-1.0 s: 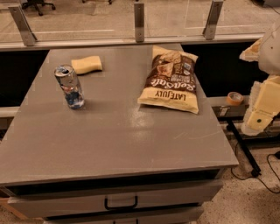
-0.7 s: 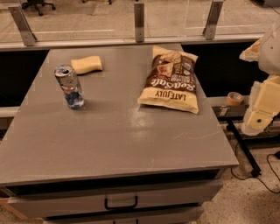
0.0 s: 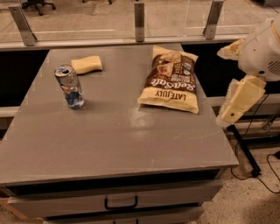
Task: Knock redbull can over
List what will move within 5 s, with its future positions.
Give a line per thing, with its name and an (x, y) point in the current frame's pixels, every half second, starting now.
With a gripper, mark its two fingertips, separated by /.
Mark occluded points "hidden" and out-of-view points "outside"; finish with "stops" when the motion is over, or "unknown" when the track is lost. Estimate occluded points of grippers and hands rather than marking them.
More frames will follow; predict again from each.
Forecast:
silver and blue Red Bull can: (70, 87) (70, 87) (70, 87) (70, 87) (70, 87) (70, 87) (70, 87) (72, 83) (71, 80) (78, 77) (85, 75)
robot gripper: (220, 123)/(218, 53) (181, 116)/(183, 54) (155, 109)/(163, 53) (134, 104)/(146, 54) (111, 103)/(122, 58) (89, 104)/(101, 61) (66, 104)/(76, 69) (60, 95)/(71, 70) (59, 91)/(66, 72) (72, 89)/(77, 72) (85, 88)/(87, 73)

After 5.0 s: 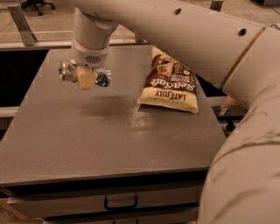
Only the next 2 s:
silver and blue Red Bull can: (85, 75) (96, 78) (101, 86) (104, 94) (108, 97)
robot gripper: (85, 88)/(87, 73) (96, 91)/(96, 75) (101, 100)/(101, 82) (105, 110)/(103, 85) (107, 119)/(105, 78)

